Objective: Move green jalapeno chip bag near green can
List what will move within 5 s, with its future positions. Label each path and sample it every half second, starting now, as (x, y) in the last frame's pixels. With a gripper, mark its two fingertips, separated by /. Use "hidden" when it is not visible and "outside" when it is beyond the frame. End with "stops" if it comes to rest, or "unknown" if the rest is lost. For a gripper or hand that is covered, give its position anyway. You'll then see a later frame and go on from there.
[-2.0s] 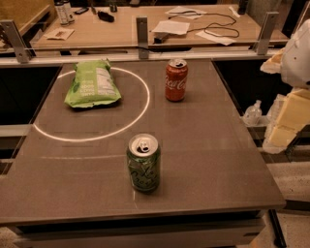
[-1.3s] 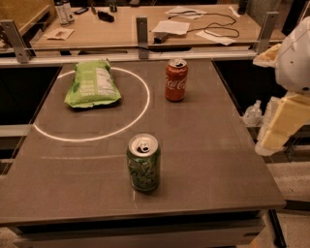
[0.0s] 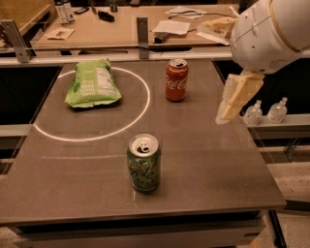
robot gripper: (198, 30)/(220, 122) (188, 24)/(216, 115) (168, 28)/(199, 117) (144, 35)/(178, 121) (120, 35)/(156, 117) (107, 35)/(146, 109) (105, 35)/(144, 102) (104, 35)/(142, 100) (103, 34)/(140, 99) (98, 39)/(134, 102) (95, 44)/(129, 106)

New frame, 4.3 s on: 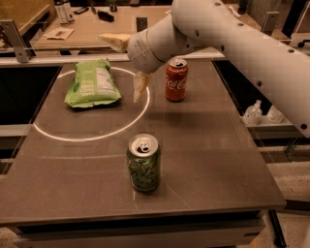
green jalapeno chip bag: (93, 85) (93, 85) (93, 85) (93, 85) (93, 85) (91, 85) (87, 83) (84, 82) (83, 81) (82, 80) (80, 77)
robot gripper: (99, 37)/(136, 101) (96, 42)/(131, 104) (93, 47)/(125, 108) (97, 47)/(121, 108) (100, 46)/(117, 108) (100, 46)/(112, 107) (94, 46)/(105, 106) (91, 48)/(100, 105) (89, 48)/(98, 105) (84, 48)/(95, 105) (81, 56)/(90, 99)

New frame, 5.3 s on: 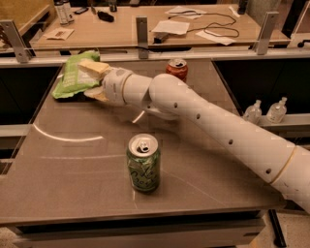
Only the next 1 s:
robot gripper: (79, 64)/(85, 93) (83, 70)/(83, 78) (83, 67)/(83, 72)

